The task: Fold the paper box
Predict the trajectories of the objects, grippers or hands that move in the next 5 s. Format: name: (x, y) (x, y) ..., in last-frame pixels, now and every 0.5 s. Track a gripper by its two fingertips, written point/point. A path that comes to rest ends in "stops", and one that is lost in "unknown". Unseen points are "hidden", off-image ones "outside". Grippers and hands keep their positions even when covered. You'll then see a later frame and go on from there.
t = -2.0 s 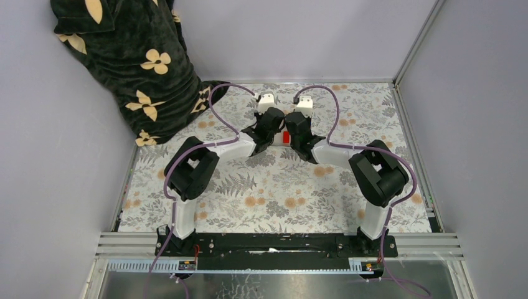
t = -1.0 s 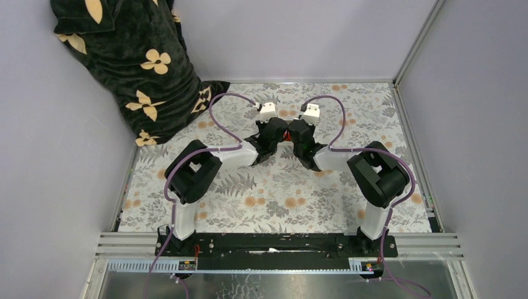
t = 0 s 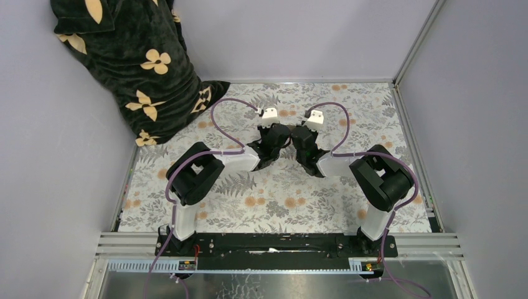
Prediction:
robot's left gripper: (273, 130)/(273, 130) (274, 129)/(274, 129) (273, 130)/(273, 130) (276, 131)/(276, 131) (280, 134)/(280, 134) (280, 135)/(280, 135) (281, 135)/(281, 135) (283, 133)/(283, 133) (283, 131)/(283, 131) (282, 131)/(282, 131) (278, 139)/(278, 139)
robot's right gripper: (303, 130)/(303, 130) (303, 130)/(303, 130) (302, 132)/(307, 133) (301, 135)/(315, 137) (300, 133)/(314, 135) (303, 131)/(319, 133) (304, 142)/(320, 133) (300, 127)/(314, 112) (298, 141)/(305, 126) (297, 145)/(305, 130) (296, 151)/(305, 137)

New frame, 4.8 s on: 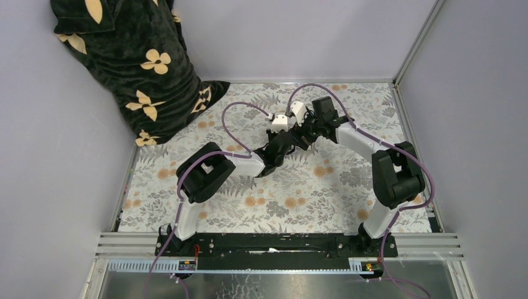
white paper box: (297, 140) (290, 149) (283, 148) (277, 147) (270, 144) (268, 144) (267, 143) (267, 142) (265, 149) (264, 155) (269, 160)
robot's left gripper: (281, 133)/(281, 133) (277, 141)/(277, 141) (271, 142)/(271, 142) (267, 143)/(270, 143) (260, 145)/(264, 144) (260, 148)/(267, 147) (258, 139)/(264, 138) (253, 127)/(257, 125) (261, 130)/(265, 128) (263, 144)/(264, 144) (273, 159)/(273, 159)
robot's right gripper: (295, 145)/(303, 130) (293, 149)/(303, 136) (286, 147)/(294, 135) (282, 146)/(289, 134) (274, 147)/(280, 134) (276, 151)/(281, 138) (277, 151)/(282, 139) (280, 155)/(285, 143) (278, 170)/(282, 158) (274, 173)/(278, 162) (273, 173)/(278, 162)

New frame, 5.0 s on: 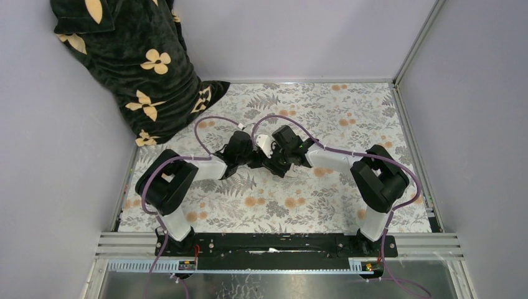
white paper box: (269, 160) (274, 161) (278, 160) (282, 160) (285, 159) (287, 158) (288, 157) (288, 156) stops
robot's left gripper: (274, 160)/(274, 160) (278, 154)/(278, 154) (281, 151)/(281, 151) (284, 151)/(284, 151) (284, 151)/(284, 151) (284, 151)/(284, 151) (284, 149)/(284, 149) (283, 147)/(283, 147) (283, 145)/(283, 145) stops
robot's right gripper: (273, 173)/(277, 162) (275, 175)/(282, 162) (280, 179)/(289, 163) (281, 164)/(292, 148) (283, 168)/(293, 152) (283, 167)/(292, 152) (284, 163)/(295, 147) (283, 159)/(293, 143) (285, 157)/(295, 141) stops

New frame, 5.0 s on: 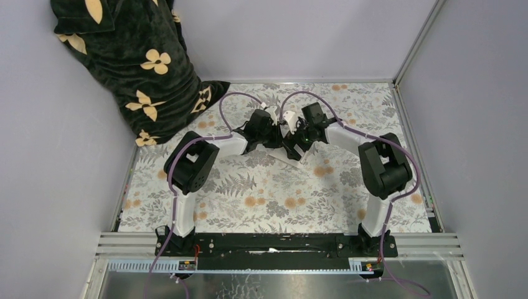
white paper box: (290, 152) (289, 161) (288, 171) (286, 181) (285, 191) (286, 190) stops
robot's left gripper: (284, 142)/(284, 142) (285, 149)/(285, 149) (282, 168)/(282, 168) (280, 181)/(280, 181) (279, 185)/(279, 185) (282, 183)/(283, 183) (280, 185)/(282, 185) (281, 174)/(283, 174) (288, 177)/(290, 177) stops
robot's right gripper: (289, 157)/(298, 141) (294, 143)/(313, 134) (304, 171)/(324, 170) (307, 176)/(325, 180) (299, 182)/(299, 182) (294, 194)/(294, 194) (291, 192)/(291, 192) (291, 190)/(291, 190) (292, 188)/(292, 188) (302, 191)/(304, 191) (309, 198)/(315, 199)

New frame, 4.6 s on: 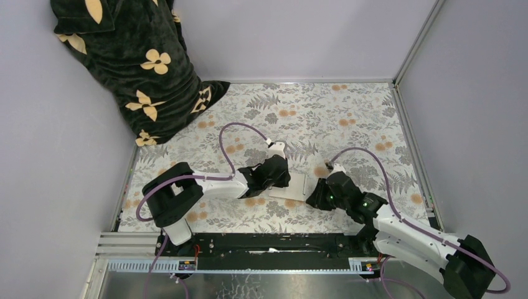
white paper box: (289, 186) (288, 187) (286, 188) (285, 189) (284, 189) (284, 189) (292, 196) (296, 199) (298, 201) (297, 196) (291, 193)
robot's left gripper: (287, 177)/(289, 178) (286, 178)/(288, 179) (286, 179)/(288, 180) (284, 181)/(286, 181) (282, 182)/(285, 182) (275, 182)/(278, 183) (271, 182)/(274, 183) (289, 202)/(291, 203) (294, 217)/(296, 218) (285, 206)/(287, 206) (281, 198)/(283, 198)
robot's right gripper: (306, 200)/(309, 201) (306, 197)/(316, 199) (302, 175)/(315, 172) (296, 173)/(302, 171) (288, 175)/(294, 172) (286, 173)/(291, 171) (303, 185)/(308, 184) (303, 189)/(309, 187) (303, 187)/(310, 185) (300, 190)/(305, 188) (294, 195)/(299, 192)

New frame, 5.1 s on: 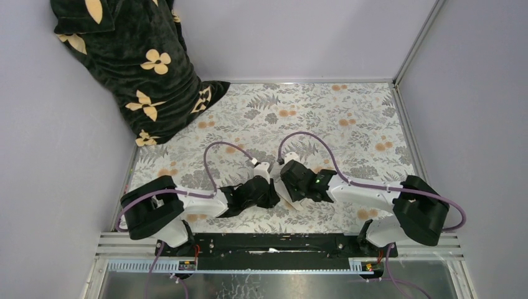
white paper box: (289, 192) (279, 188) (274, 185) (277, 183) (289, 179) (299, 178) (297, 180) (295, 180) (292, 178) (289, 179) (286, 182)
robot's left gripper: (278, 198)/(279, 198) (271, 195)/(274, 195) (274, 192)/(277, 192) (276, 189)/(279, 189) (274, 185)/(278, 185) (270, 181)/(274, 181) (271, 182)/(274, 182) (277, 179)/(280, 179) (280, 168)/(283, 168) (268, 162)/(271, 162) (258, 172)/(262, 173)
robot's right gripper: (291, 194)/(296, 191) (285, 191)/(292, 189) (277, 188)/(284, 186) (278, 188)/(288, 186) (298, 169)/(313, 167) (293, 178)/(315, 172) (287, 181)/(307, 175) (288, 184)/(308, 177) (289, 177)/(299, 174) (291, 177)/(296, 176) (278, 179)/(281, 178)

